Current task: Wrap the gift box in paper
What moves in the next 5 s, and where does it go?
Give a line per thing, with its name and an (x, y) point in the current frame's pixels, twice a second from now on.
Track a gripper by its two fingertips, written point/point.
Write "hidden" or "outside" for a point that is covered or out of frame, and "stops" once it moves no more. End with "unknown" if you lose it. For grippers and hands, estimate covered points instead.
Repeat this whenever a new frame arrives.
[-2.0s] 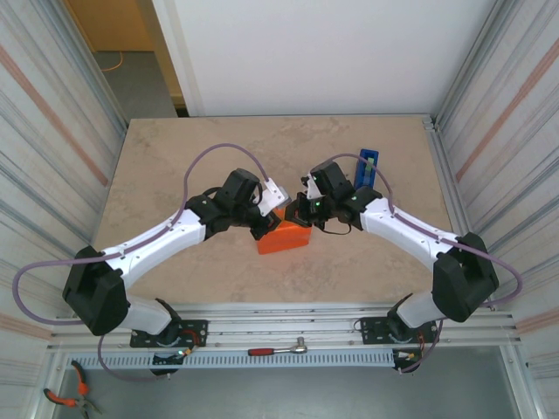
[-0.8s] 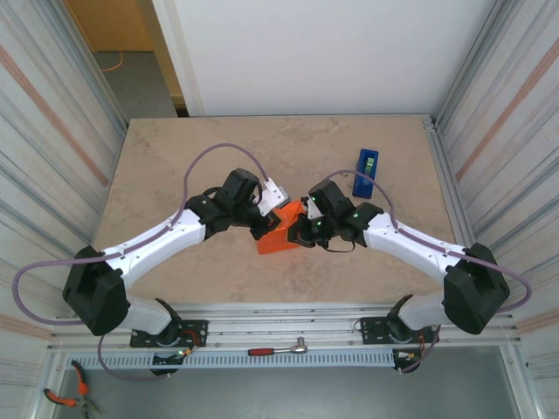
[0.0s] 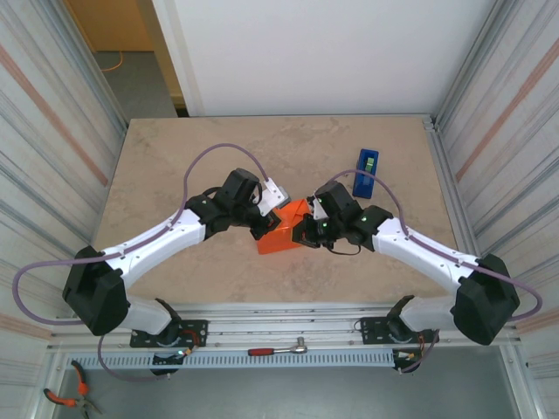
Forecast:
robot's left gripper: (280, 221)/(280, 221) (280, 221)/(280, 221) (280, 220)/(280, 221) (280, 220)/(280, 220) (280, 220)/(280, 221) (280, 220)/(280, 221) (280, 221)/(280, 221) (277, 212)/(277, 213) (272, 201)/(273, 201) (266, 217)/(266, 217) (268, 207)/(268, 207)
robot's right gripper: (291, 238)/(292, 238) (285, 235)/(286, 235) (281, 236)/(282, 236) (295, 231)/(295, 231) (290, 220)/(290, 220) (284, 238)/(285, 239) (283, 233)/(283, 234) (286, 228)/(287, 228) (292, 208)/(293, 208) stops

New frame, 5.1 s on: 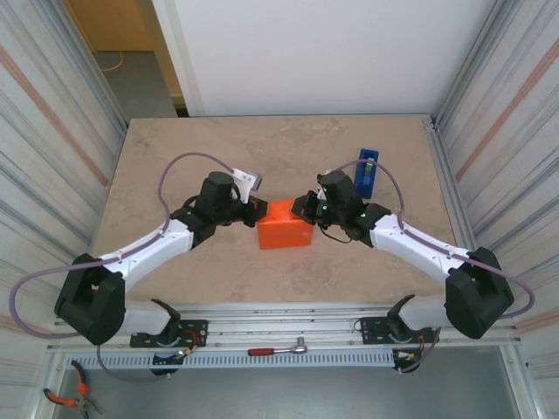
orange wrapped gift box: (285, 223) (284, 223) (284, 223) (283, 223) (283, 223) (283, 219) (283, 212) (283, 199) (283, 190) stops
robot's left gripper: (268, 204)/(268, 204) (254, 193)/(259, 195) (246, 195)/(257, 199) (241, 203)/(255, 207) (235, 229)/(257, 235) (244, 239)/(267, 246) (238, 223)/(263, 226) (241, 186)/(265, 186) (215, 177)/(242, 179) (145, 179)/(177, 174) (167, 196)/(197, 197)
robot's right gripper: (292, 207)/(293, 208) (293, 198)/(296, 200) (286, 218)/(286, 218) (281, 228)/(282, 228) (300, 216)/(324, 222) (311, 238)/(338, 241) (306, 219)/(332, 225) (311, 188)/(335, 198) (337, 183)/(361, 196) (380, 170)/(410, 180) (395, 190)/(425, 201)

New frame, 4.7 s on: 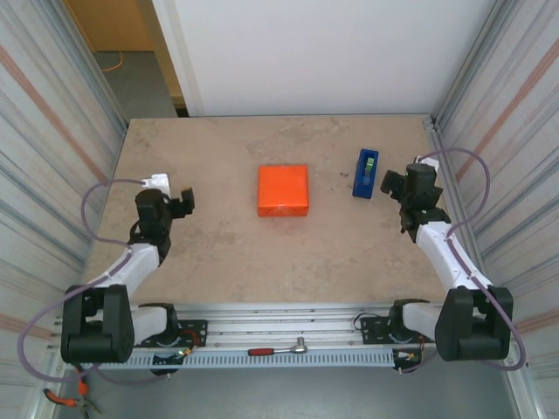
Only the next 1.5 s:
robot's left gripper: (153, 192)/(185, 189) (175, 201)/(205, 204) (174, 192)/(203, 195) (173, 192)/(202, 195)
robot's right gripper: (394, 176)/(426, 187) (388, 196)/(417, 205) (381, 195)/(409, 202) (380, 193)/(408, 199)

